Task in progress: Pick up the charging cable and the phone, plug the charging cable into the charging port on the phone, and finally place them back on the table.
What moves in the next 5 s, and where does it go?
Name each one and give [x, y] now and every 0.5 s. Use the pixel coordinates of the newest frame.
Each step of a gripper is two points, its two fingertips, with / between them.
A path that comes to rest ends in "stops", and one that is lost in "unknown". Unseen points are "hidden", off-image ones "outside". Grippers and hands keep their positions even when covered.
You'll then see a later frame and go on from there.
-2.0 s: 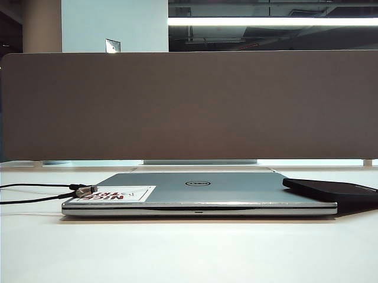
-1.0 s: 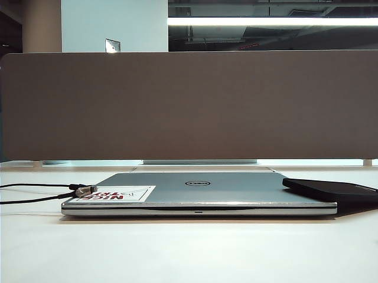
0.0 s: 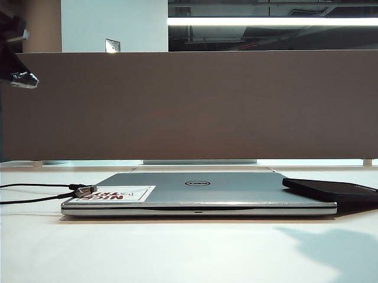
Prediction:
black charging cable with silver plug: [59, 197] [59, 197] [59, 197] [59, 197] [59, 197] [59, 197] [54, 193] [55, 183] [58, 157] [61, 148] [63, 160]
robot's left gripper: [33, 84]/[34, 84] [54, 129]/[56, 129] [38, 145]/[51, 172] [43, 149]/[48, 185] [56, 175]/[61, 212] [63, 175]/[70, 212] [62, 204]/[62, 206] [70, 192]/[71, 193] [91, 140]/[93, 140] [92, 160]/[94, 159] [95, 165]/[98, 164]

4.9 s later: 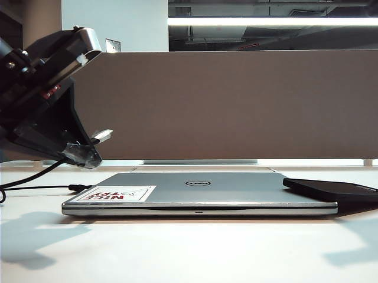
black phone: [334, 190] [334, 190] [334, 190] [334, 190] [334, 190] [334, 190] [333, 189] [328, 186] [324, 184] stops
robot's left gripper: [95, 165]/[98, 164] [95, 165]/[98, 164] [99, 160]/[102, 159] [101, 156]/[104, 155] stops
robot's right gripper: [376, 14]/[377, 15] outside outside [360, 120]/outside [347, 148]/outside [340, 164]/outside [325, 165]/[363, 216] [322, 166]/[358, 215] [332, 179]/[351, 204] [334, 181]/[350, 203] [336, 181]/[353, 203]

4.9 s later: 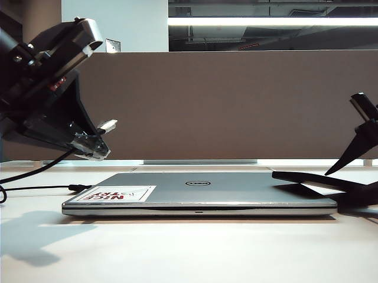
black charging cable with silver plug: [66, 154] [66, 154] [66, 154] [66, 154] [66, 154] [66, 154] [66, 154] [66, 154] [66, 154] [67, 155] [75, 171]
black phone: [323, 182] [326, 183] [323, 178] [331, 152] [356, 116] [364, 169] [366, 191] [360, 192] [356, 188] [303, 87] [256, 79]
robot's left gripper: [103, 155]/[105, 154] [103, 155]/[105, 154] [103, 155]/[105, 154] [103, 155]/[105, 154] [103, 155]/[105, 154] [103, 155]/[105, 154] [103, 155]/[105, 154] [103, 154]/[105, 153] [103, 155]/[105, 154] [104, 155]/[106, 154] [131, 172]/[134, 170]
robot's right gripper: [335, 181]/[352, 203] [341, 182]/[357, 203] [345, 183]/[348, 188] [352, 157]/[356, 161] [375, 96]/outside outside outside outside outside [294, 79]/[298, 81] [235, 59]/[237, 62]

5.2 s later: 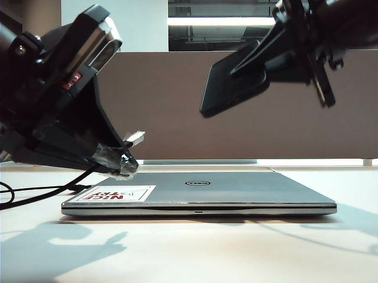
black charging cable with silver plug: [79, 179] [94, 201] [104, 192] [107, 196] [109, 190] [109, 189] [109, 189] [109, 190] [108, 192] [108, 198] [109, 195]
black phone: [235, 80] [211, 96] [200, 100] [201, 106] [206, 113] [206, 114] [203, 115] [203, 114] [202, 113] [200, 115] [206, 114]
robot's left gripper: [132, 172]/[135, 170] [158, 185]/[161, 183] [188, 158]/[191, 155] [193, 162]/[196, 159] [195, 158]/[198, 155] [195, 157]/[198, 154] [195, 157]/[198, 154] [195, 157]/[198, 154] [195, 160]/[198, 157] [185, 168]/[209, 142] [183, 115]/[202, 90]
robot's right gripper: [232, 75]/[234, 79] [212, 93]/[213, 97] [202, 95]/[203, 99] [202, 104]/[203, 109] [206, 109]/[206, 114] [208, 111]/[209, 115] [205, 111]/[206, 115] [204, 110]/[205, 115] [197, 110]/[198, 114] [196, 113]/[196, 118] [211, 110]/[212, 115]

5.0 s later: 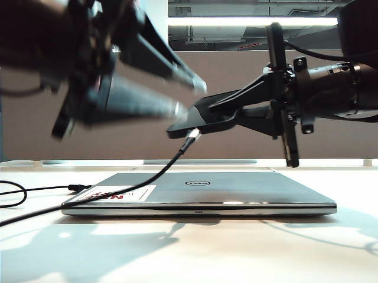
black charging cable with silver plug: [109, 195] [132, 203] [171, 226] [189, 242] [189, 248] stops
black phone: [207, 114] [254, 122] [327, 122] [348, 144] [343, 171] [342, 179] [350, 196] stops
robot's left gripper: [184, 109]/[201, 86] [180, 44]/[182, 42] [134, 47]/[136, 45] [132, 47]/[133, 46] [131, 47]/[133, 46] [131, 47]/[133, 46] [131, 47]/[133, 46] [113, 36]/[115, 35] [59, 91]/[60, 90] [36, 88]/[38, 87] [36, 120]/[37, 119]
robot's right gripper: [212, 110]/[213, 115] [256, 119]/[258, 122] [324, 121]/[327, 124] [350, 142]/[353, 144] [344, 170]/[347, 173] [345, 179]/[349, 182] [368, 169]/outside [377, 109]/[377, 109] outside outside outside

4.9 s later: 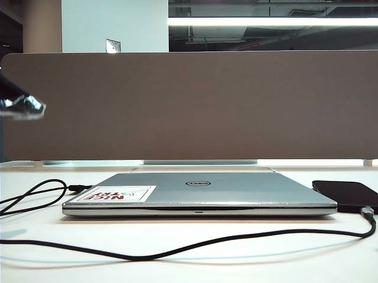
robot's left gripper: [37, 112]/[38, 111] outside outside outside stops

